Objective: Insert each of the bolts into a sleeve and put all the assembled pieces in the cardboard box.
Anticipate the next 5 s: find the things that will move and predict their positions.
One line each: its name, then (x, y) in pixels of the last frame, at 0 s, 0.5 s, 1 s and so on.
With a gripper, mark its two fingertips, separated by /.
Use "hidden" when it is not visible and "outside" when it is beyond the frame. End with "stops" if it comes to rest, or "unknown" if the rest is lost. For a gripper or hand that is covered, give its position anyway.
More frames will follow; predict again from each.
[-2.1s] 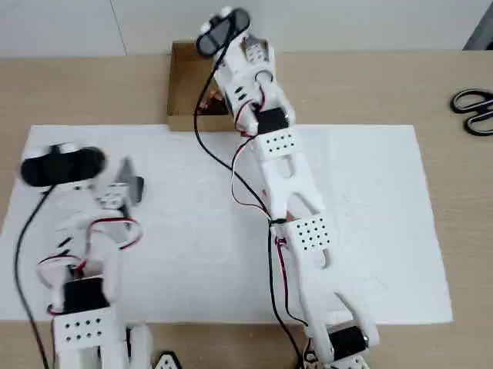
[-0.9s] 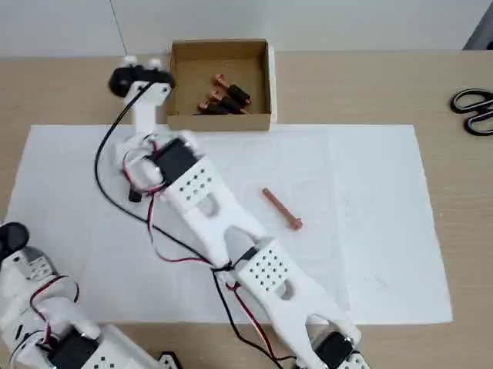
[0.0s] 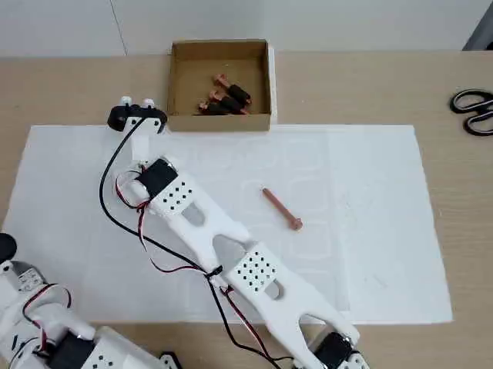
black sleeve: hidden hidden hidden hidden hidden hidden hidden (355, 211) (390, 226) (397, 234) (400, 236)
left gripper: (3, 255)/(11, 257) (3, 255)/(11, 257) (5, 253)/(13, 255) (23, 241)/(34, 242) (70, 217)/(89, 216) (105, 198)/(139, 194) (106, 191)/(149, 186) (154, 172)/(194, 172) (222, 167)/(260, 174) (244, 176)/(277, 189) (248, 182)/(279, 198)
right gripper: (129, 189)/(153, 190) (129, 188)/(143, 190) (132, 182)/(146, 183) (145, 155)/(159, 154) (190, 135)/(204, 131) (247, 158)/(261, 155) (304, 191)/(318, 186) (348, 210)/(362, 210) (383, 222)/(397, 226) (390, 229)/(404, 234) (392, 231)/(407, 237)

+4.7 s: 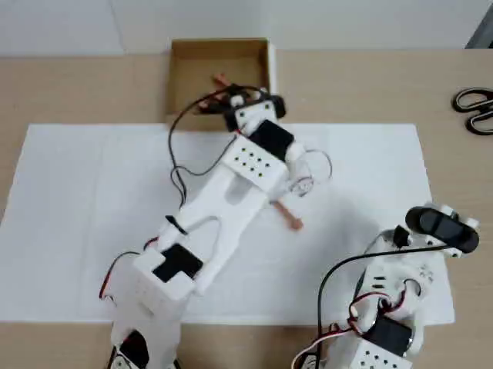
black sleeve: (401, 237) (399, 236) (399, 236) (399, 236) (399, 236) (399, 235) (403, 235) (410, 237) (390, 222) (336, 183) (303, 171)
copper-coloured bolt: (283, 209) (283, 209) (283, 209) (283, 209) (283, 209) (283, 209) (283, 209) (285, 189) (288, 143) (269, 96) (238, 108)
left gripper: (253, 180)/(283, 195) (246, 183)/(275, 200) (253, 184)/(268, 205) (270, 183)/(263, 210) (286, 191)/(270, 217) (293, 202)/(279, 221) (293, 209)/(283, 221) (294, 193)/(287, 200) (297, 146)/(290, 154) (273, 94)/(276, 102) (233, 102)/(244, 108)
right gripper: (393, 231)/(408, 238) (392, 231)/(406, 237) (391, 231)/(406, 237) (391, 231)/(406, 237) (391, 231)/(406, 237) (391, 230)/(406, 236) (395, 230)/(410, 236) (402, 232)/(416, 238) (382, 218)/(397, 223) (328, 183)/(343, 181) (294, 171)/(311, 165)

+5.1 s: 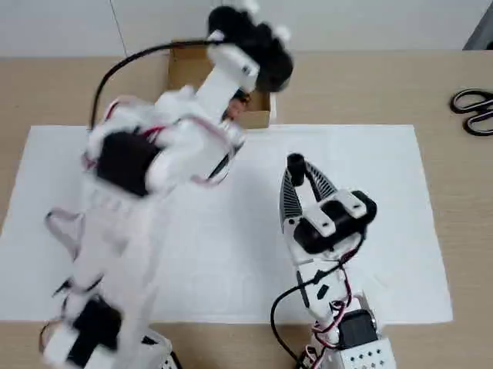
black sleeve: (297, 169) (286, 171) (276, 173) (268, 175) (268, 175) (269, 175) (269, 175) (269, 175) (271, 172) (273, 171) (267, 171)
copper-coloured bolt: (233, 114) (233, 113) (233, 112) (236, 113) (247, 122) (258, 131) (266, 137) (267, 136) (268, 134) (269, 151) (263, 167)
left gripper: (226, 107)/(237, 113) (223, 103)/(237, 106) (219, 99)/(236, 98) (219, 98)/(238, 94) (233, 107)/(252, 104) (247, 117)/(265, 114) (256, 122)/(274, 120) (258, 117)/(276, 117) (258, 115)/(277, 115) (259, 135)/(277, 135) (247, 151)/(267, 153)
right gripper: (288, 169)/(305, 162) (278, 172)/(295, 164) (268, 174)/(285, 166) (260, 176)/(277, 167) (261, 176)/(277, 167) (261, 177)/(277, 167) (261, 177)/(277, 168) (262, 177)/(278, 168) (264, 174)/(281, 163) (265, 173)/(281, 160) (259, 174)/(274, 162)

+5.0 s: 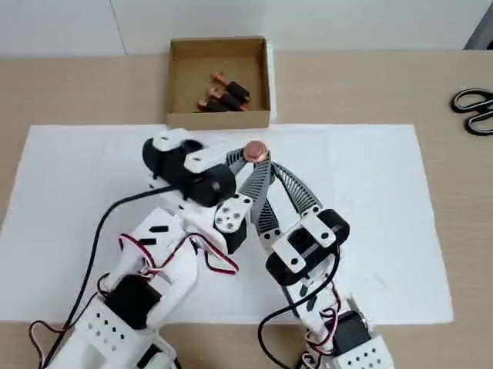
copper-coloured bolt: (263, 167) (267, 169) (268, 177) hidden hidden hidden hidden hidden hidden (242, 75) (242, 75)
left gripper: (247, 151)/(267, 153) (235, 138)/(273, 142) (194, 136)/(223, 140) (144, 150)/(151, 151) (130, 157)/(136, 157) (105, 161)/(111, 161) (77, 166)/(82, 165) (85, 176)/(91, 176) (93, 190)/(99, 189) (96, 197)/(102, 196) (100, 201)/(106, 200)
right gripper: (259, 174)/(274, 162) (260, 176)/(278, 162) (259, 180)/(278, 167) (279, 165)/(296, 157) (274, 106)/(288, 101) (250, 73)/(264, 69) (239, 72)/(252, 68) (247, 72)/(261, 68) (244, 73)/(257, 68) (240, 73)/(257, 67) (240, 74)/(269, 63)

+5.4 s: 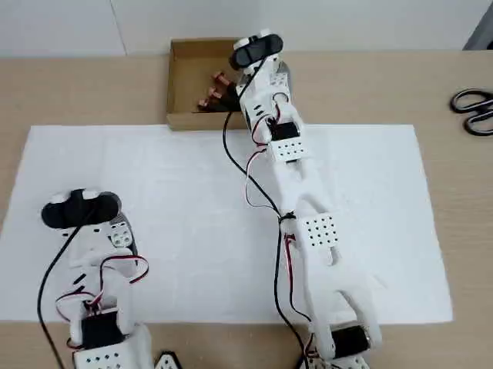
copper-coloured bolt: (242, 75) (248, 82) (253, 88) stops
left gripper: (102, 204)/(109, 204) (129, 209)/(136, 208) (151, 212)/(158, 212) (153, 214)/(159, 214) stops
right gripper: (240, 74)/(279, 60) (253, 84)/(291, 73) (267, 99)/(302, 90) (280, 135)/(310, 127) (296, 173)/(319, 167) (312, 203)/(326, 199) (331, 219)/(341, 217) (343, 225)/(352, 224) stops

